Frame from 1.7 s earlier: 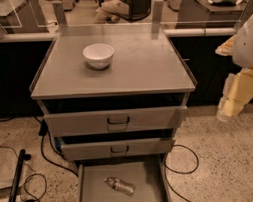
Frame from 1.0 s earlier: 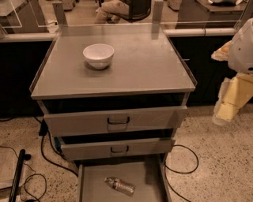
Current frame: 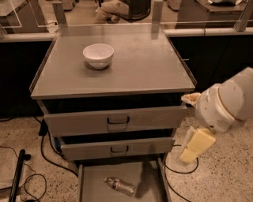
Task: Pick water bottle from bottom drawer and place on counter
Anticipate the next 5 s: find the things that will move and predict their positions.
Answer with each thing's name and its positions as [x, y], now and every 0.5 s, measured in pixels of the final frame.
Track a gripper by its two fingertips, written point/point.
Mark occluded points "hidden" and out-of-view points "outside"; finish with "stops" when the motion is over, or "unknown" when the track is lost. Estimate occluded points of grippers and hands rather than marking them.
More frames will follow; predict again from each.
robot gripper: [182, 98]/[182, 161] [178, 105]/[172, 167] [174, 112]/[165, 172] [170, 120]/[160, 178] [168, 132]/[160, 184] [167, 142]/[160, 191] [166, 147]/[160, 195] [164, 151]/[157, 198] [160, 157]/[151, 200] [156, 163]/[146, 200] [154, 168]/[144, 200]

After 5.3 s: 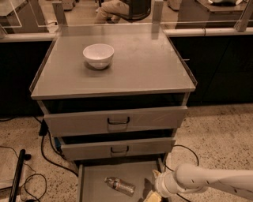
robot gripper: [153, 171]/[144, 200] [152, 169]/[143, 200] [150, 166]/[143, 200] [148, 166]/[141, 200] [144, 169]/[136, 200] [139, 172]/[131, 200] [136, 174]/[128, 200] [135, 175]/[126, 200] [133, 176]/[125, 200] [133, 177]/[124, 200] [130, 181]/[122, 200]

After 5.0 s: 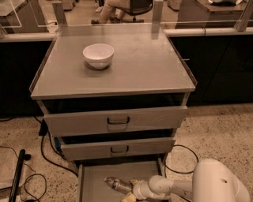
clear plastic water bottle: [120, 187] [120, 187] [121, 187] [126, 182] [132, 178] [136, 173] [141, 170] [146, 162] [153, 151] [157, 144] [156, 146]
robot gripper: [130, 181]/[122, 200] [129, 183]/[123, 197] [130, 183]/[124, 196] [136, 178]/[131, 192] [141, 174]/[138, 188] [146, 169]/[143, 184] [150, 166]/[147, 181] [156, 160]/[151, 175] [163, 149]/[158, 164] [168, 142]/[163, 157] [167, 143]/[163, 160]

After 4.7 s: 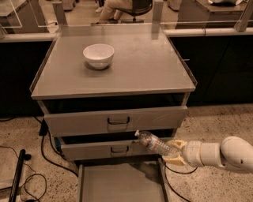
clear plastic water bottle: [156, 144] [156, 147] [159, 146] [161, 138] [163, 118] [161, 99] [154, 89] [147, 76] [146, 68] [144, 65] [139, 59]
robot gripper: [167, 142]/[162, 158] [168, 144]/[163, 160] [171, 141]/[167, 161] [174, 133]/[170, 154] [176, 112]/[171, 134] [176, 92]/[170, 116] [170, 82]/[163, 105] [163, 70]/[156, 92] [161, 64]/[153, 84] [159, 62]/[151, 81] [155, 55]/[146, 74]

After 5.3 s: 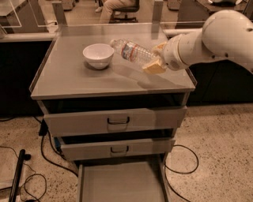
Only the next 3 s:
clear plastic water bottle: [135, 53] [139, 52] [142, 57] [143, 61] [143, 61] [147, 61] [151, 62]
robot gripper: [152, 49]/[143, 68] [155, 47]/[146, 65] [157, 52]/[149, 69] [157, 55]/[148, 72] [157, 55]/[149, 72] [161, 50]/[149, 78] [165, 45]/[148, 85]

